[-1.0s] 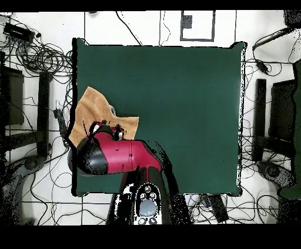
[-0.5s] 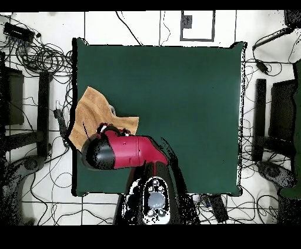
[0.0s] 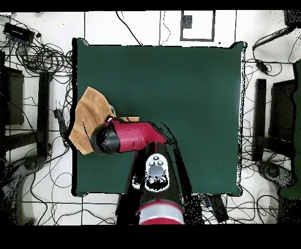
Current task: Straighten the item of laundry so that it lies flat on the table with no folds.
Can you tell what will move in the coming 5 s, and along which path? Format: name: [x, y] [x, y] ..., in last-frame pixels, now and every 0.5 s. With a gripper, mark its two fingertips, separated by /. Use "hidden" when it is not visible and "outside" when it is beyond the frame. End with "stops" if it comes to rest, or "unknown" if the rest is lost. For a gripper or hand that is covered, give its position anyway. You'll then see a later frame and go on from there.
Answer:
gripper: [120, 118]/[129, 121] [120, 113]/[128, 115] [115, 113]/[124, 114] [115, 112]/[124, 114] [121, 104]/[130, 105] [121, 90]/[130, 92] [114, 88]/[124, 93] [122, 96]/[130, 103] [129, 108]/[136, 114] [131, 116]/[138, 122] [132, 115]/[137, 122]

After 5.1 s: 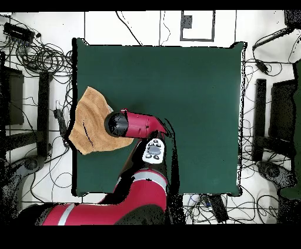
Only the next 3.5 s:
orange towel: [100, 124] [100, 124] [104, 123] [119, 119] [146, 117] [161, 114] stops
gripper: [131, 116]/[136, 121] [134, 118]/[134, 118] [140, 118]/[140, 118] [166, 115]/[166, 116] [199, 113]/[199, 113] [207, 104]/[210, 108] [197, 99]/[203, 105] [183, 88]/[190, 94]

